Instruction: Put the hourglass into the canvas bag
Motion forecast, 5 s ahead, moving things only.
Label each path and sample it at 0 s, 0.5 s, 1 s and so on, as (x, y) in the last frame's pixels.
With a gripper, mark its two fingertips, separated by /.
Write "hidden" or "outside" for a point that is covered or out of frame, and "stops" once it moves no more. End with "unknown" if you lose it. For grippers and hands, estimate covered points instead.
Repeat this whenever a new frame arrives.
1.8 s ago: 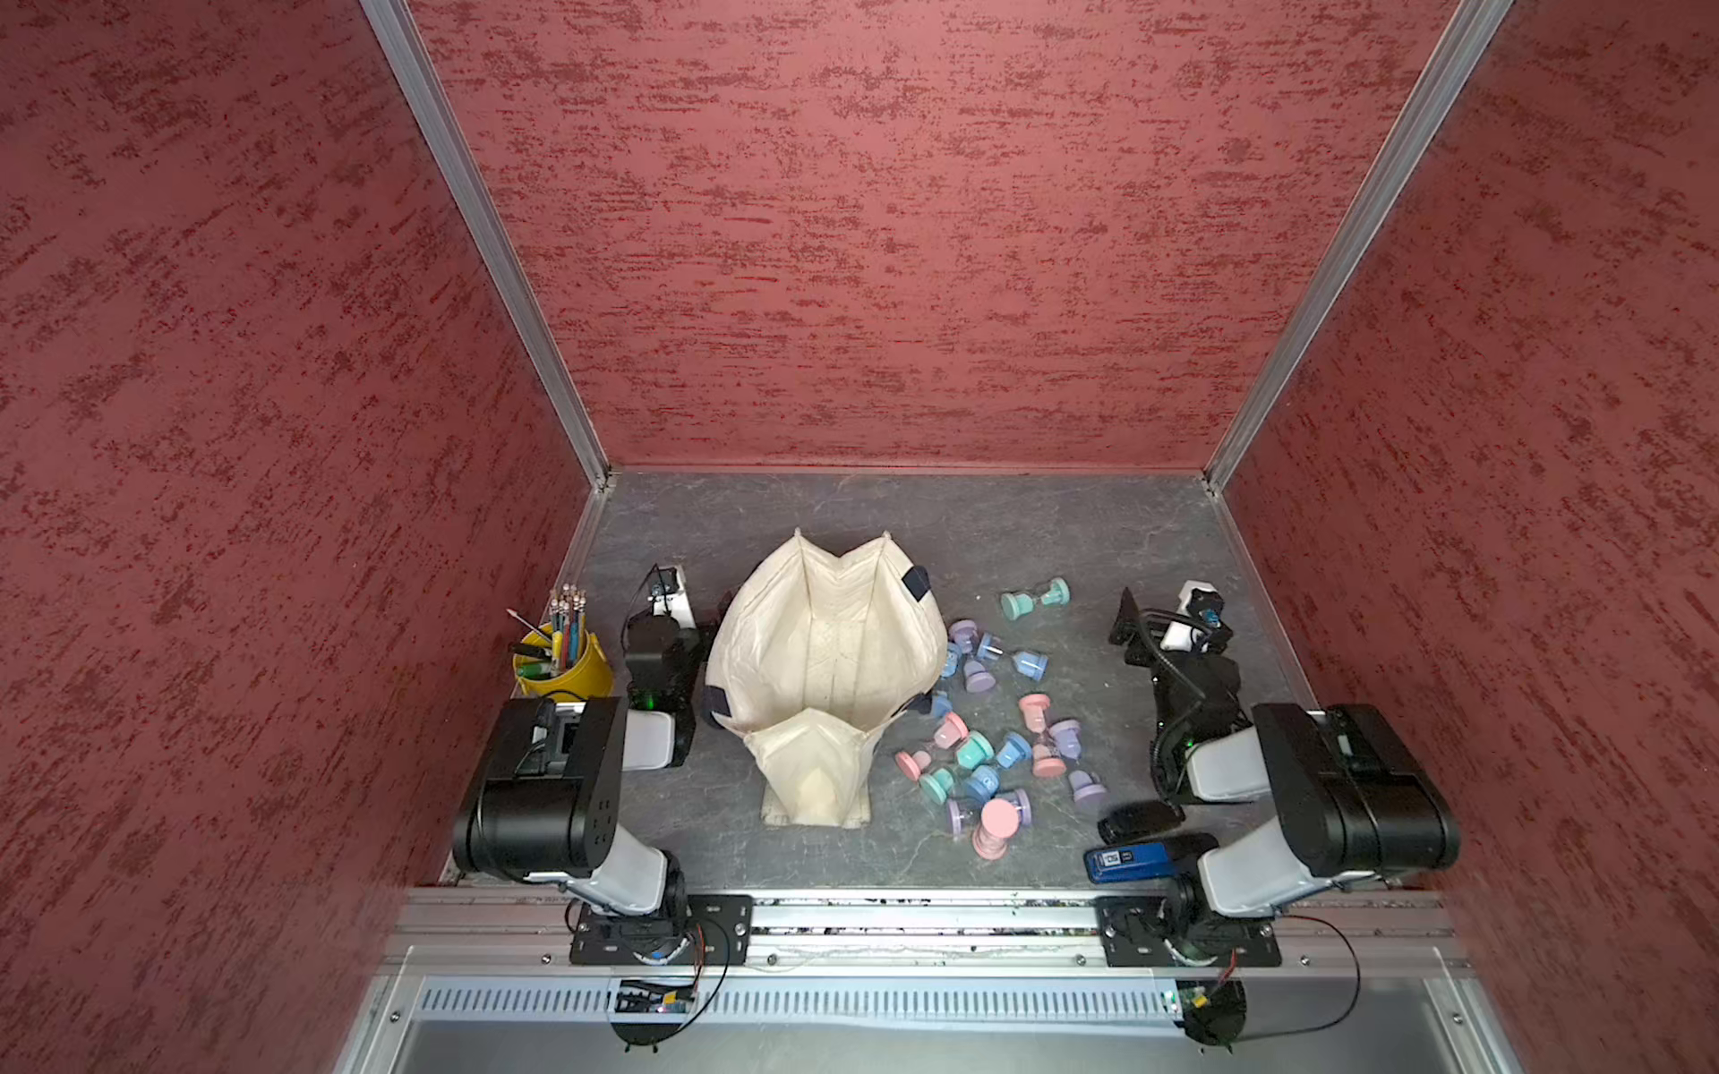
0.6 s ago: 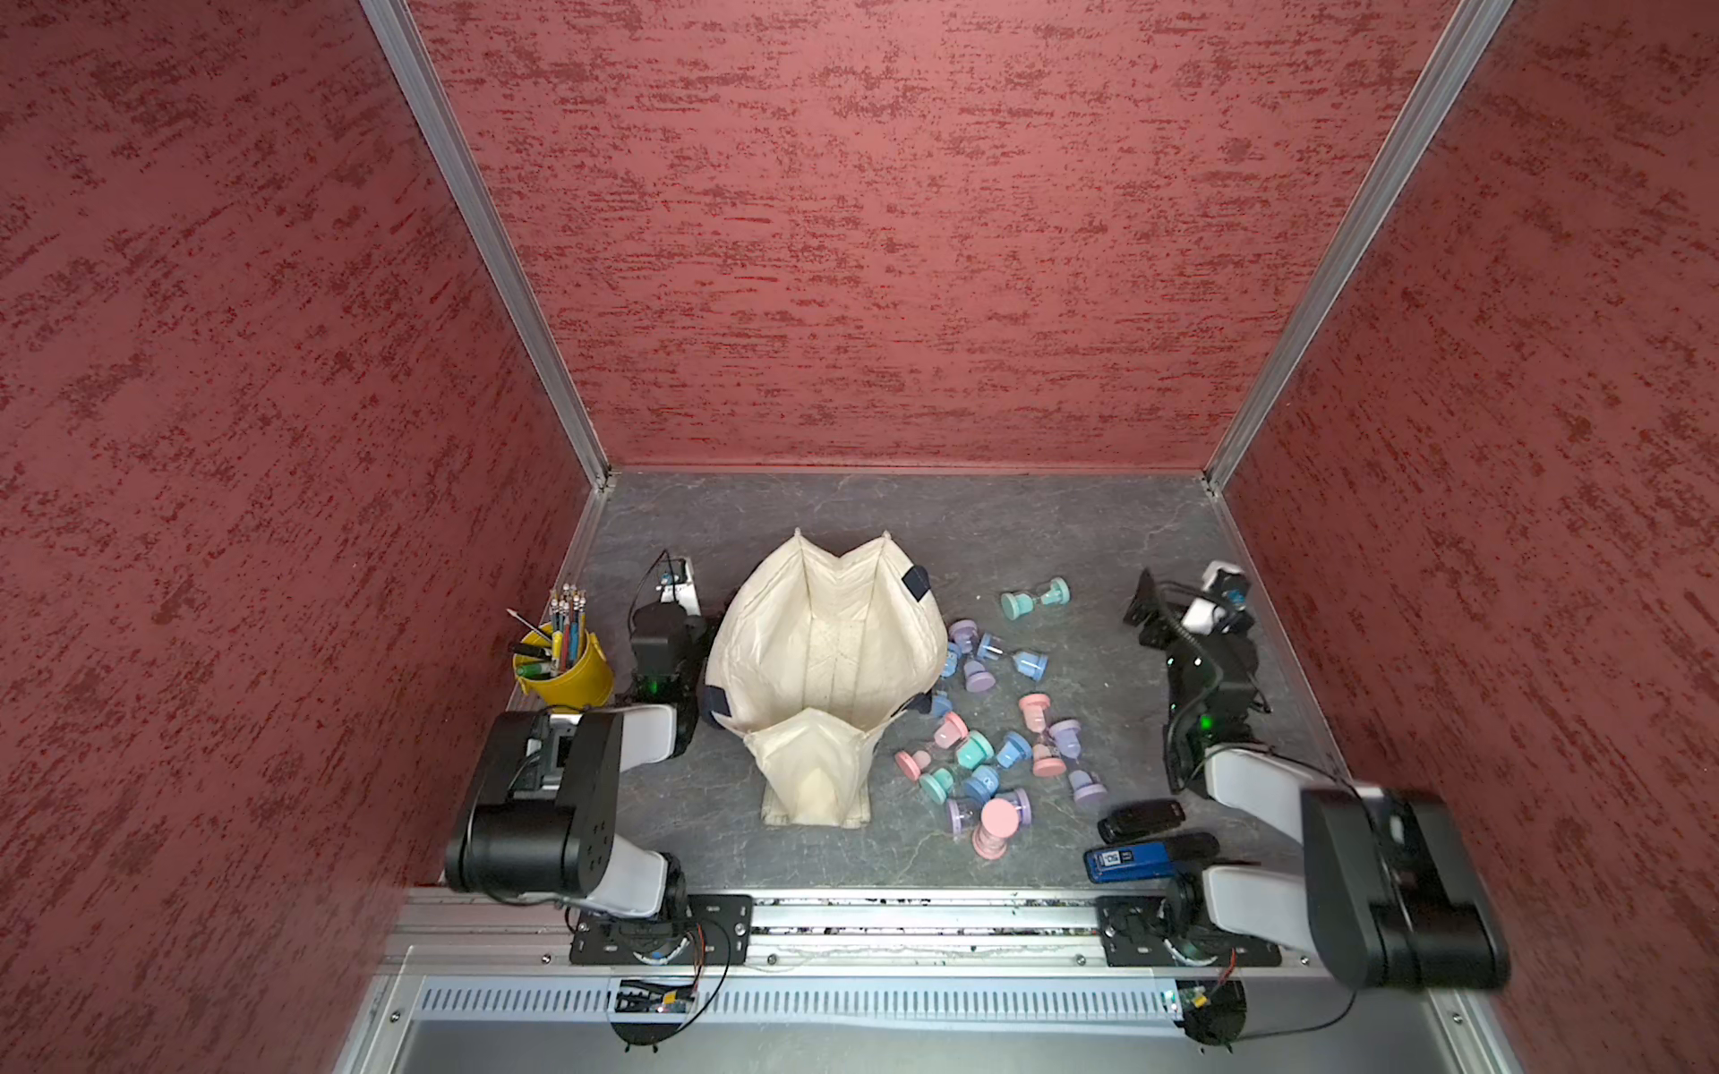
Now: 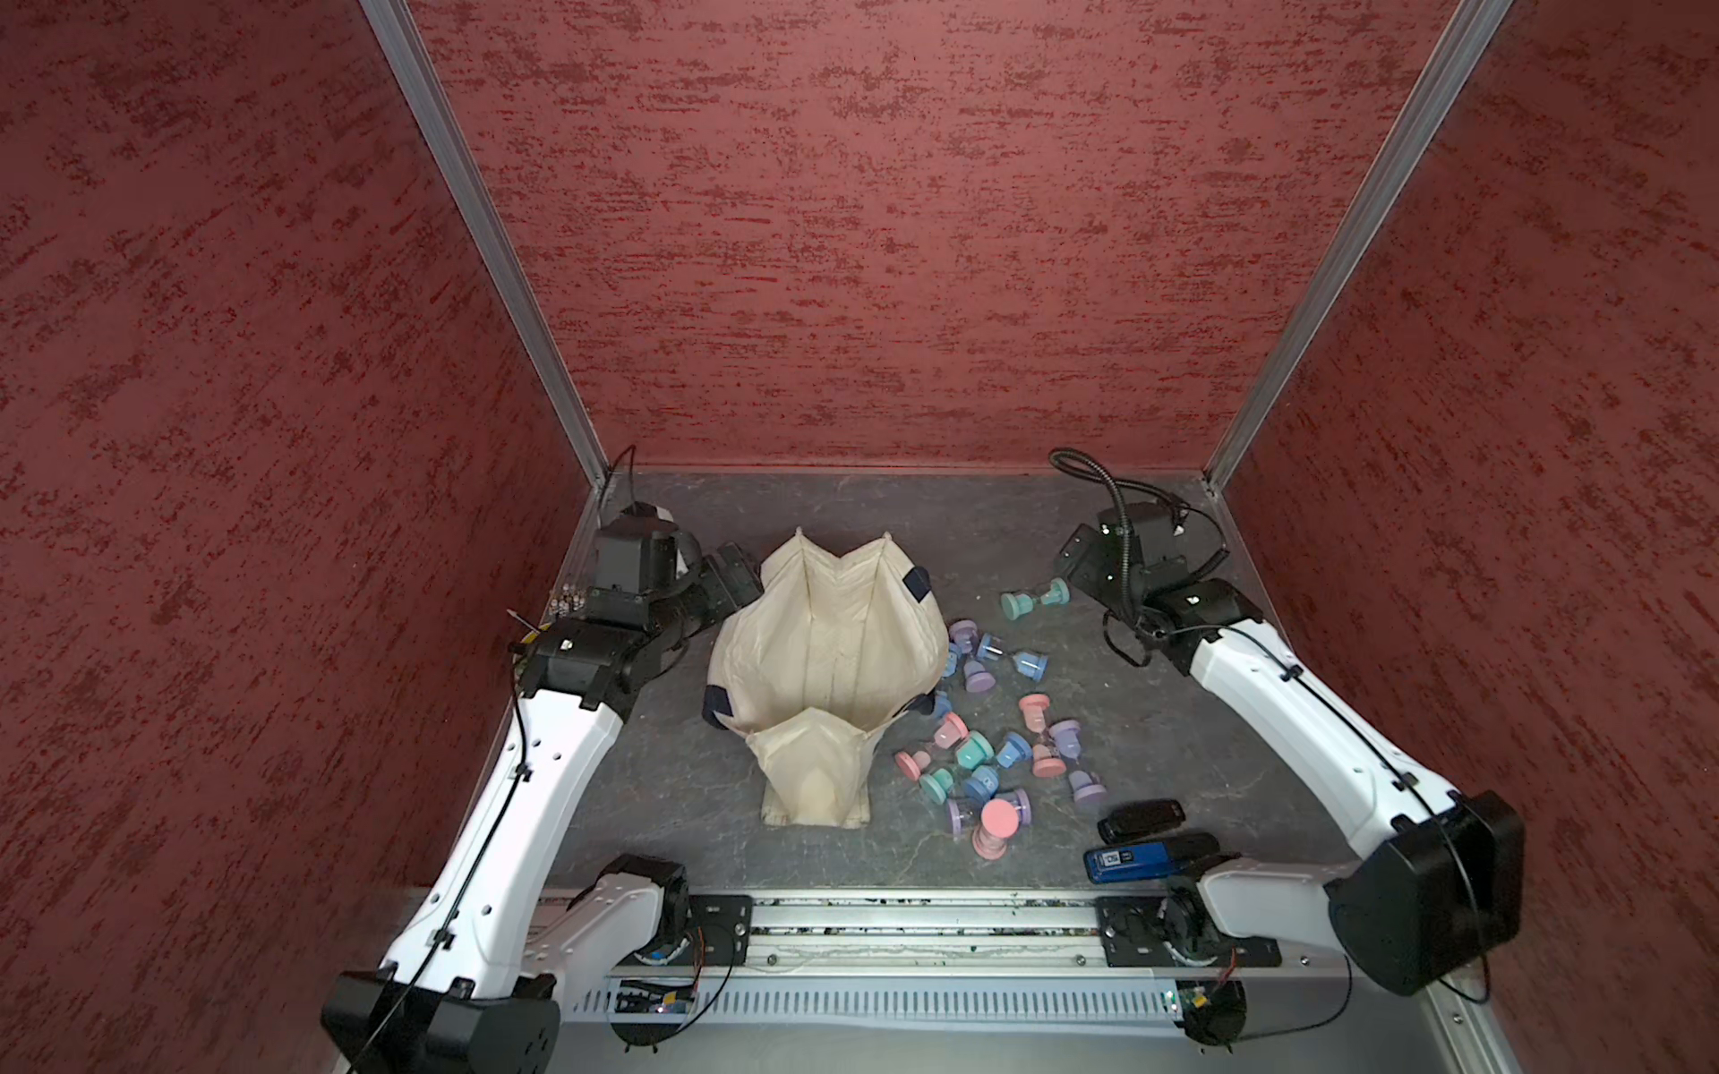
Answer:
teal hourglass: (1034, 599) (1034, 599) (1034, 599) (1034, 599) (1031, 601) (1036, 607) (1045, 595) (1030, 498) (911, 492) (846, 561) hidden
robot's left gripper: (694, 597)/(754, 563) (709, 641)/(767, 607) (730, 644)/(758, 624) (737, 655)/(768, 635) (737, 659)/(765, 640) (741, 655)/(765, 639) (754, 637)/(757, 635) (761, 619)/(761, 619) (750, 624)/(766, 604) (746, 640)/(756, 629) (752, 641)/(752, 641)
robot's right gripper: (1071, 543)/(1129, 581) (1040, 546)/(1088, 577) (1027, 558)/(1067, 586) (1017, 575)/(1049, 602) (1013, 591)/(1040, 615) (1024, 597)/(1040, 611) (1041, 592)/(1059, 605) (1041, 504)/(1062, 517) (860, 504)/(885, 505) (825, 607)/(848, 605) (822, 631)/(845, 629)

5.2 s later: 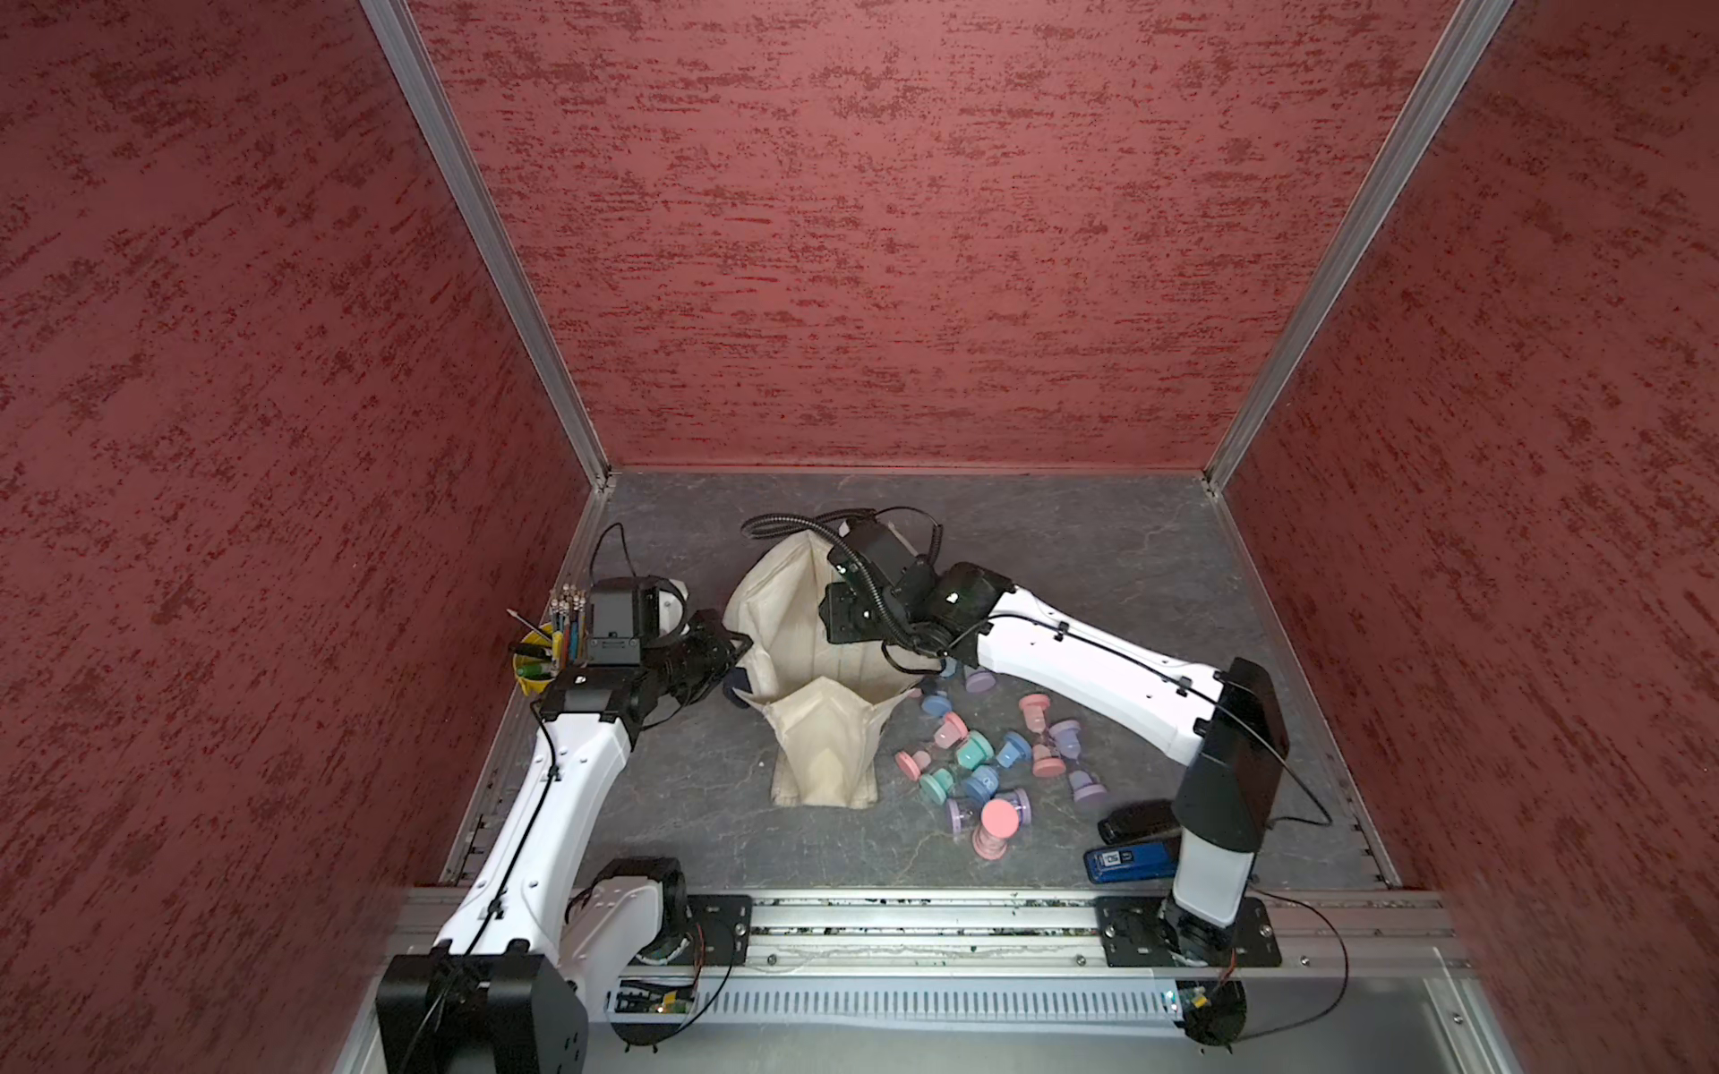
robot's right gripper: (822, 610)/(847, 608) (816, 635)/(840, 632) (803, 643)/(866, 637) (894, 576)/(958, 582) (940, 732)/(993, 728) (960, 791)/(1017, 787) (955, 731)/(1008, 740) (939, 646)/(952, 649) (926, 567)/(927, 568) (916, 557)/(963, 563) (937, 757)/(992, 745)

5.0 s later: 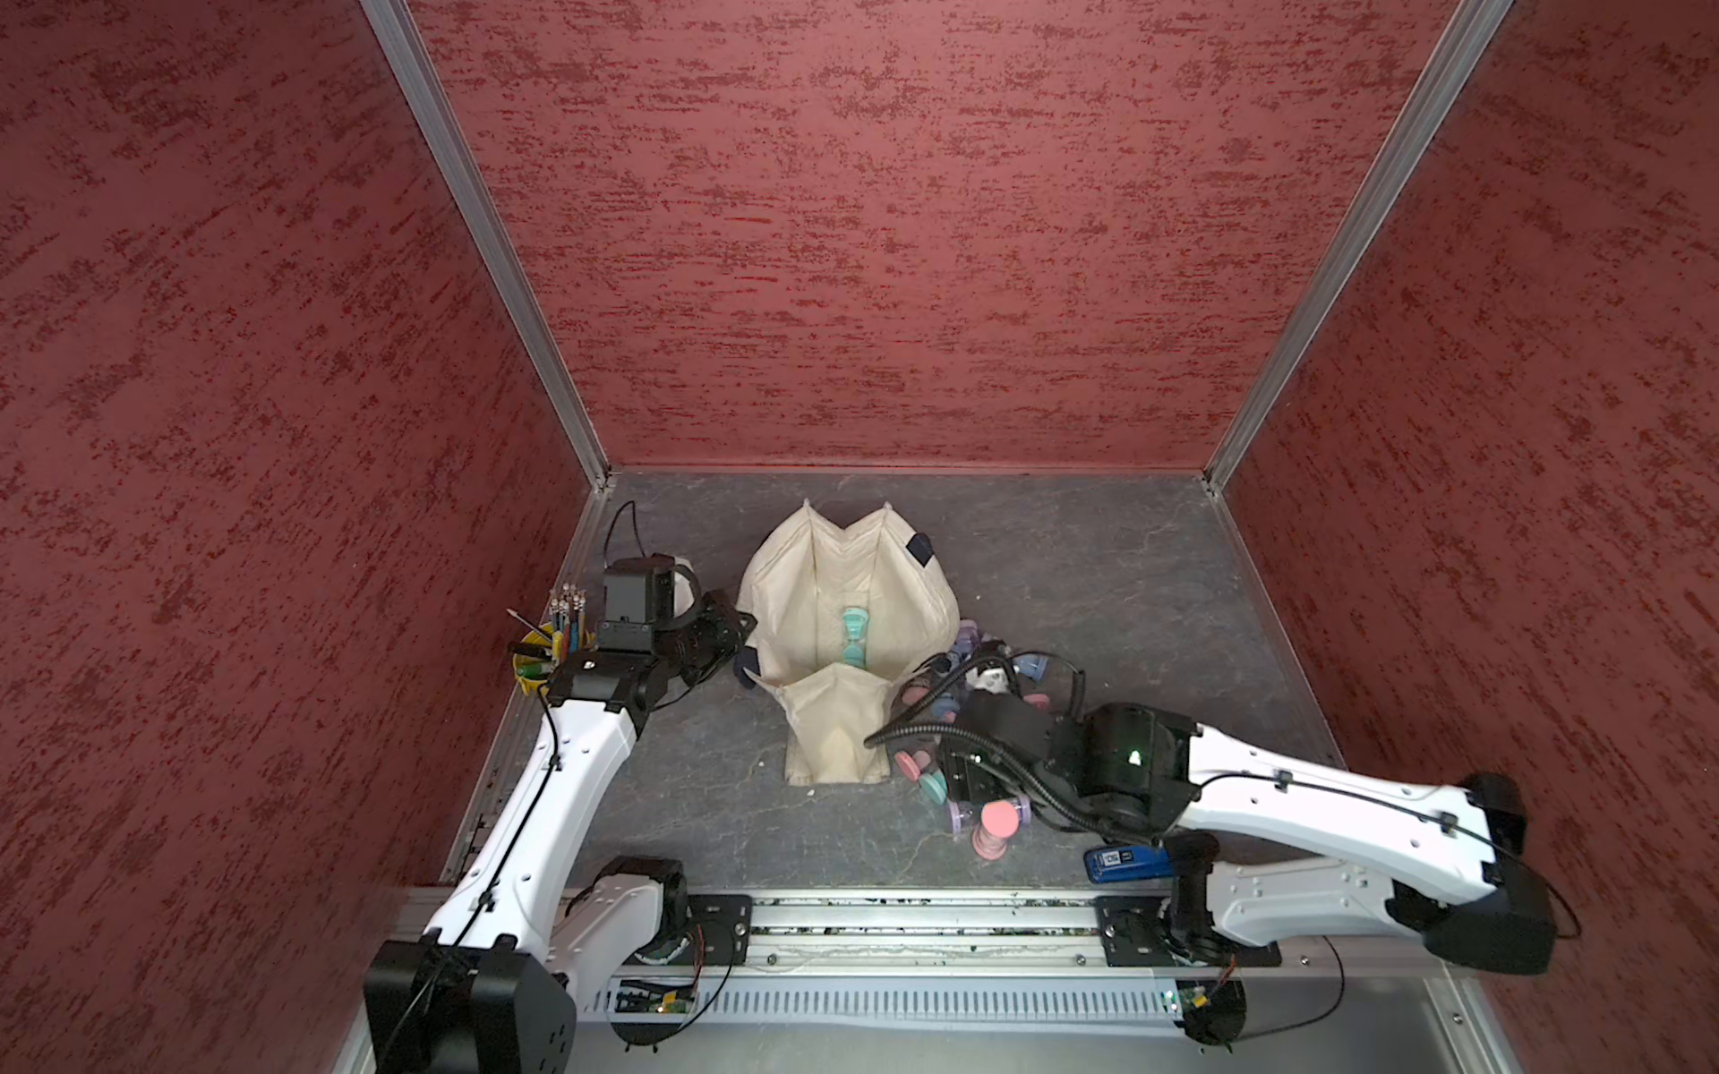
pink hourglass: (997, 827) hidden (997, 827) (997, 827) (994, 816) (987, 684) (893, 599) (855, 616) (846, 639) hidden hidden
robot's right gripper: (937, 757)/(992, 745) (965, 817)/(1026, 812) (966, 812)/(1016, 810) (973, 811)/(1005, 810) (978, 805)/(1009, 804) (995, 654)/(1028, 662) (890, 546)/(921, 551) (848, 580)/(876, 583) (835, 610)/(863, 611) (820, 657)/(855, 655) (830, 582)/(891, 584)

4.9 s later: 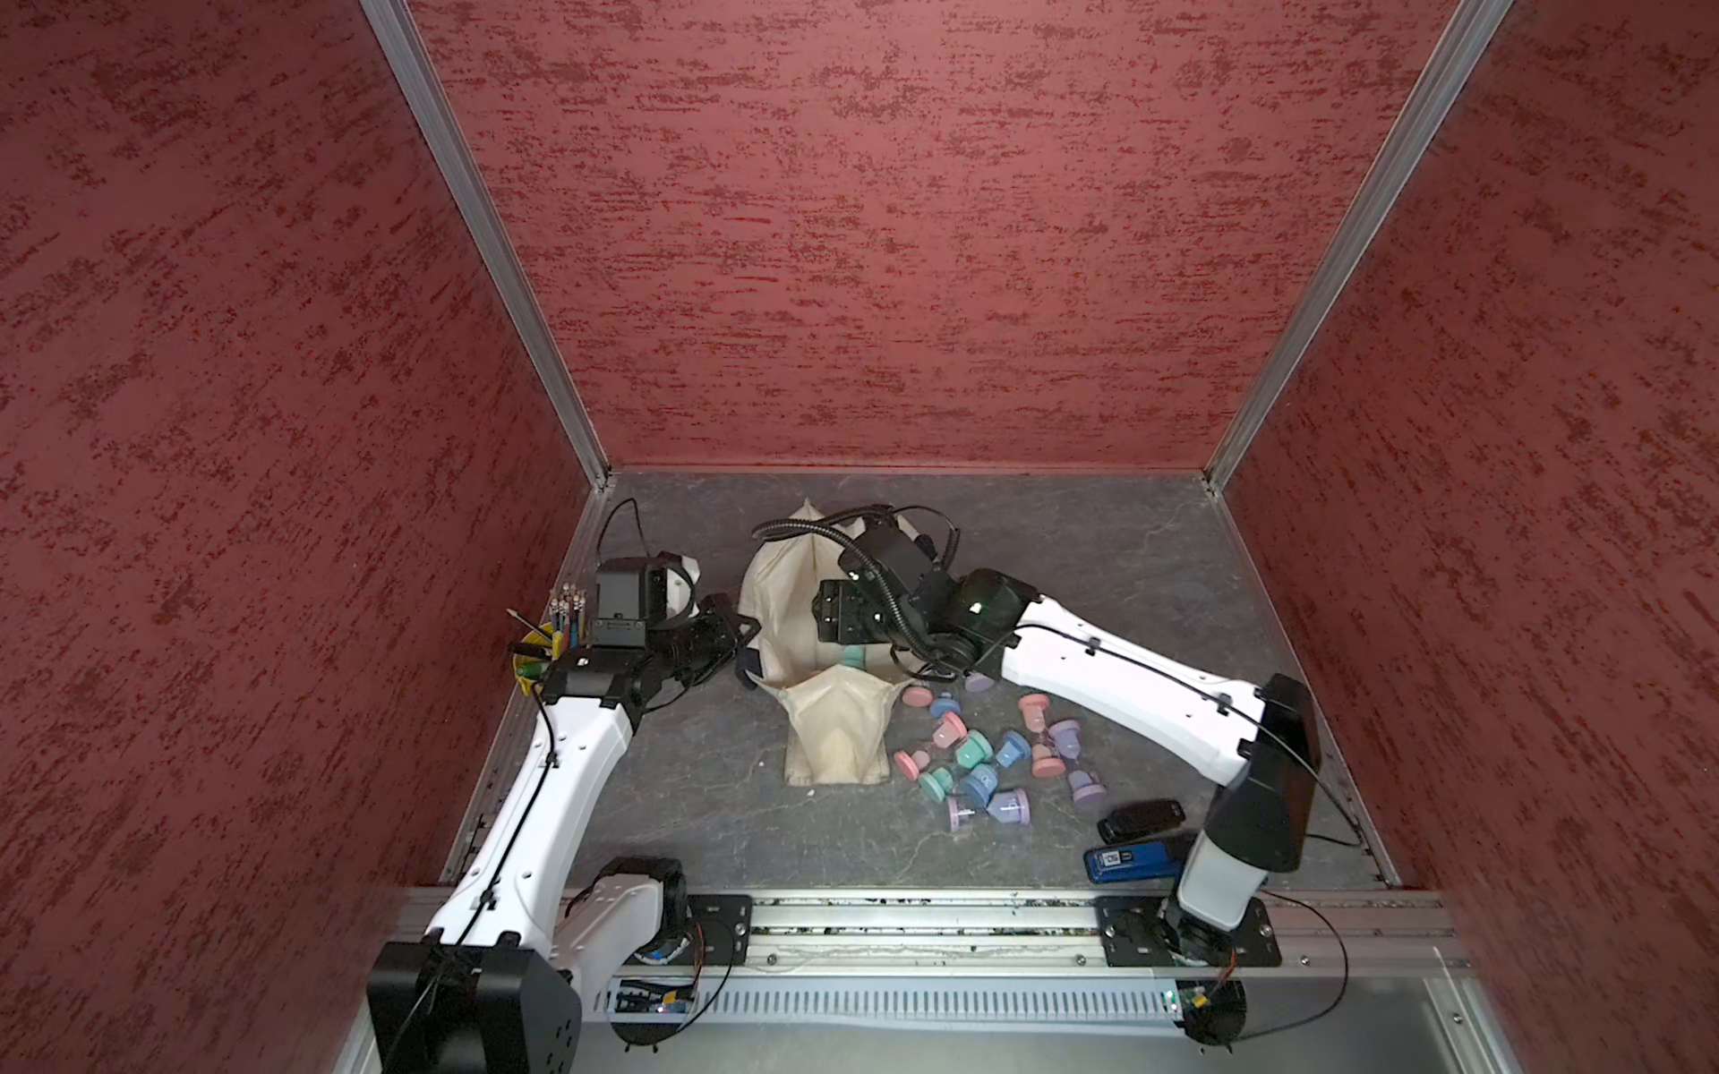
purple hourglass: (1074, 760) (1074, 760) (1074, 760) (1079, 762) (1085, 739) (1091, 679) (1097, 619) (987, 551) (882, 539) (849, 561) (836, 608)
robot's right gripper: (817, 602)/(871, 602) (955, 576)/(1017, 589) (1062, 712)/(1106, 725) (1061, 744)/(1100, 757) (1080, 764)/(1116, 779) (1090, 758)/(1115, 770) (1083, 635)/(1106, 649) (960, 549)/(985, 557) (856, 543)/(881, 546) (835, 571)/(859, 573) (819, 612)/(843, 613)

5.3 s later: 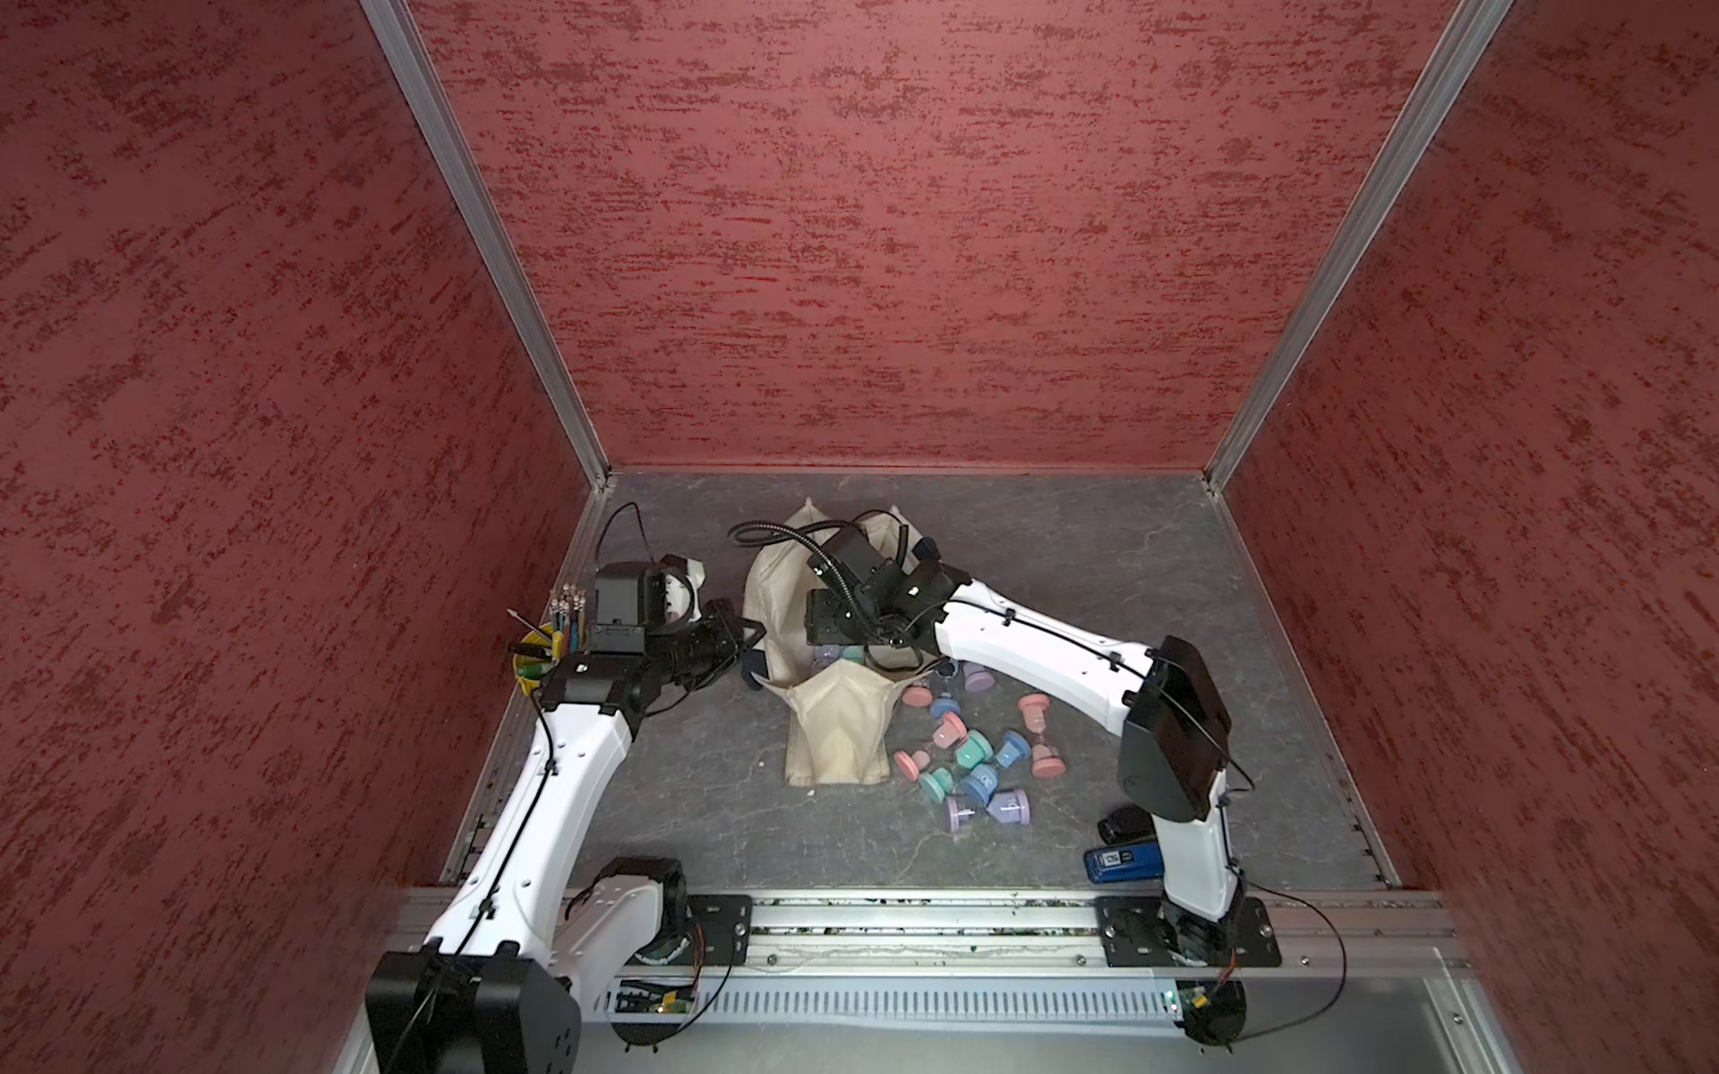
pink hourglass: (1039, 736) (1039, 736) (1039, 736) (1039, 736) (1039, 736) (1037, 736) (1044, 743) (1056, 707) (1051, 638) (997, 597) (937, 584)
robot's right gripper: (809, 617)/(852, 617) (918, 545)/(969, 555) (1018, 670)/(1063, 685) (1016, 698)/(1058, 713) (1016, 703)/(1053, 716) (1023, 705)/(1051, 716) (1028, 708)/(1056, 720) (1043, 669)/(1071, 683) (1042, 587)/(1068, 603) (990, 537)/(1017, 551) (907, 528)/(935, 537)

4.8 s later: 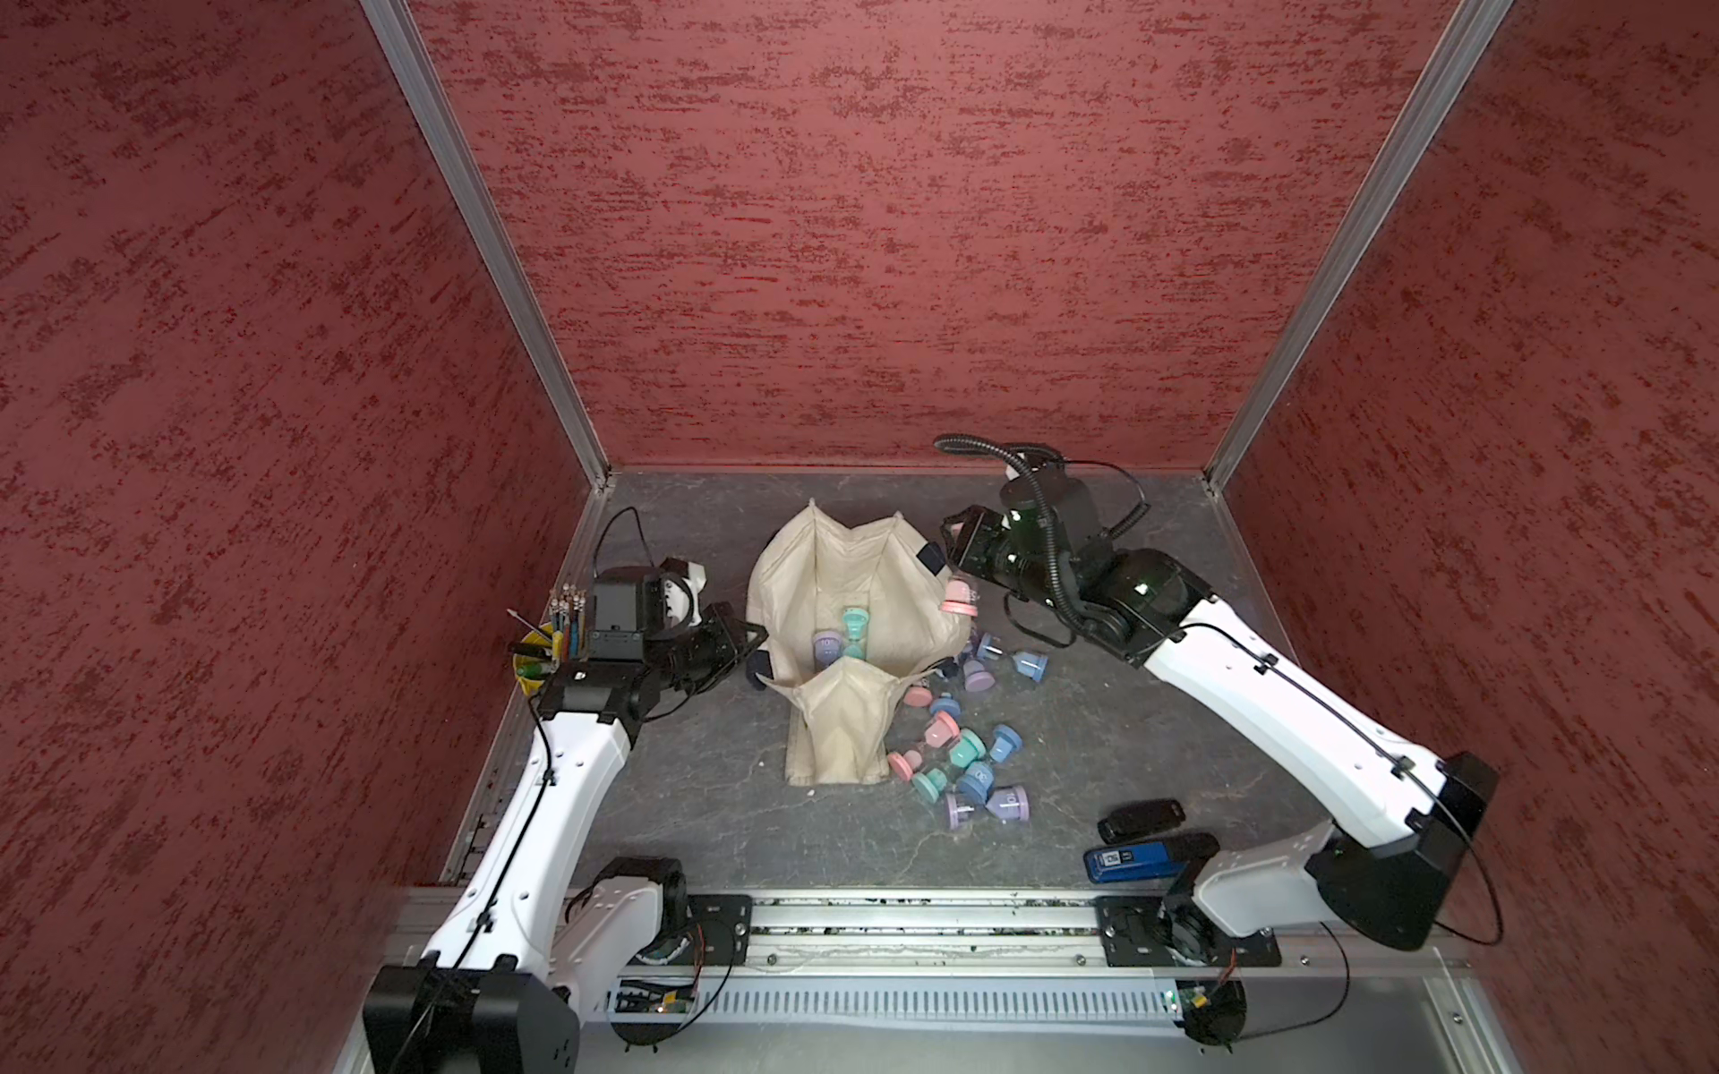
pink hourglass: (964, 577) (905, 591) (881, 615) (868, 636) (834, 652) stops
robot's right gripper: (943, 525)/(971, 536) (881, 541)/(909, 548) (857, 575)/(884, 580) (835, 600)/(863, 603) (827, 612)/(869, 614) (916, 558)/(964, 568) (1011, 619)/(1063, 634) (991, 639)/(1041, 646) (991, 646)/(1039, 650) (1016, 651)/(1053, 656) (1031, 664)/(1054, 670)

